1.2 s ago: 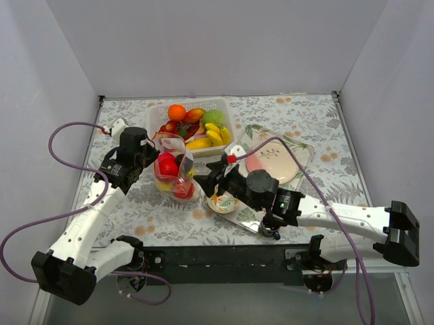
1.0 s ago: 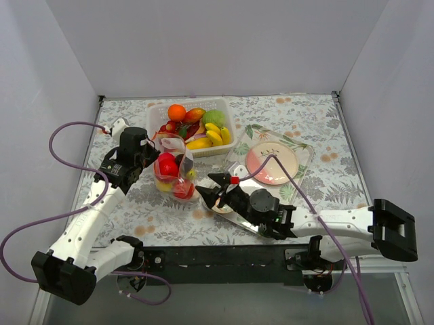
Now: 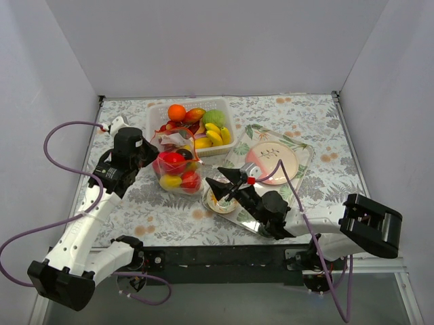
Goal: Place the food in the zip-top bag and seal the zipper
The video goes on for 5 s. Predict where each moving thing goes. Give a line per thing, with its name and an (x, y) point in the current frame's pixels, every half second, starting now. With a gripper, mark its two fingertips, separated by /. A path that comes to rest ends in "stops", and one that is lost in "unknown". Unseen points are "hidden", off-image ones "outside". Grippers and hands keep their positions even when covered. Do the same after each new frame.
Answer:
clear zip-top bag of toy food: (177, 163) (177, 163) (177, 163) (177, 163) (177, 164) (176, 168) (174, 174) (173, 176) stops
robot's left gripper: (157, 147)/(157, 147) (157, 147)/(157, 147) (157, 148)/(157, 148) (157, 148)/(157, 148) (155, 151)/(162, 145) (169, 160)/(175, 150) (170, 174)/(175, 165) (171, 182)/(175, 175) (171, 184)/(177, 178) (174, 185)/(177, 181) (175, 184)/(176, 183)
robot's right gripper: (206, 178)/(218, 168) (201, 181)/(211, 171) (192, 169)/(200, 161) (195, 166)/(199, 162) (197, 162)/(197, 162) (188, 166)/(188, 166) (176, 177)/(176, 177) (173, 183)/(173, 183) stops

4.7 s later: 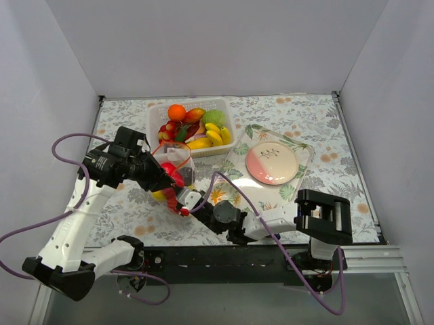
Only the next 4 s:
clear zip-top bag of toy food: (173, 178) (174, 178) (174, 180) (174, 183) (175, 184) (173, 185) (163, 186) (164, 192) (174, 189)
robot's left gripper: (174, 184)/(176, 182) (175, 185)/(176, 184) (174, 178)/(175, 177) (169, 168)/(170, 166) (161, 147)/(162, 146) (148, 143)/(149, 142) (135, 143)/(136, 142) (127, 137)/(142, 126) (144, 134)/(165, 119)
robot's right gripper: (172, 184)/(172, 184) (175, 186)/(175, 186) (181, 190)/(181, 190) (186, 196)/(186, 196) (188, 204)/(188, 204) (189, 205)/(189, 205) (178, 203)/(178, 203) (175, 190)/(191, 177) (189, 176)/(209, 163)

